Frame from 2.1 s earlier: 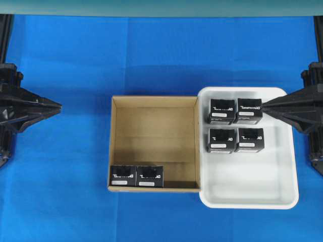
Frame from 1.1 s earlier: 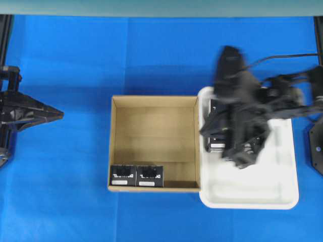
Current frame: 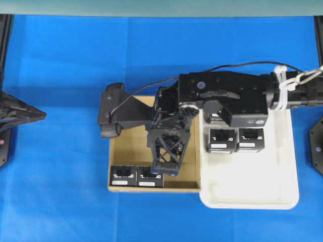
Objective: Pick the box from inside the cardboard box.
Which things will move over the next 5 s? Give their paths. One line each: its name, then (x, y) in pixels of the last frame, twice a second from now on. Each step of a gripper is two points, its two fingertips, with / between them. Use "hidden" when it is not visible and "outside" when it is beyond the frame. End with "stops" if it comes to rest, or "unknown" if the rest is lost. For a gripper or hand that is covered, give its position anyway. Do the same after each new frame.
small black box with white label: (150, 176) (150, 176) (150, 176) (150, 176) (151, 174) (153, 169) (154, 161) (154, 142) (154, 133) stops
right gripper: (155, 171)/(173, 173) (147, 171)/(164, 173) (144, 175)/(160, 178) (142, 182)/(158, 184) (143, 181)/(159, 184) (144, 176)/(162, 179) (145, 167)/(163, 169) (145, 146)/(163, 149) (145, 136)/(162, 139) (142, 124)/(163, 127) (153, 118)/(173, 120)

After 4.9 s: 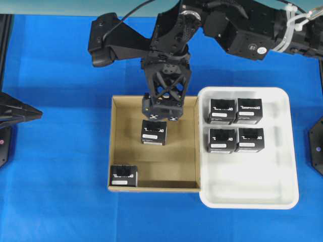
small black box with white label: (154, 133) (154, 133) (154, 133) (154, 133) (154, 133) (154, 132) (154, 131) (167, 119) (187, 117) (221, 130) (243, 153)
right gripper: (153, 117)/(174, 119) (153, 120)/(172, 122) (154, 143)/(171, 146) (152, 147)/(168, 150) (151, 148)/(167, 151) (151, 150)/(167, 152) (151, 151)/(167, 154) (172, 141)/(191, 144) (199, 141)/(220, 144) (236, 155)/(256, 158) (265, 180)/(285, 182)

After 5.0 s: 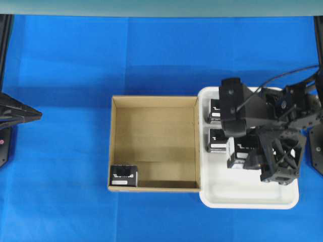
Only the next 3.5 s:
small black box with white label: (243, 153) (241, 164) (230, 172) (225, 173) stops
right gripper: (265, 180)/(285, 183) (257, 188)/(275, 191) (242, 197)/(258, 199) (234, 199)/(249, 201) (231, 197)/(247, 199) (230, 196)/(246, 198) (229, 194)/(246, 196) (228, 192)/(245, 194)

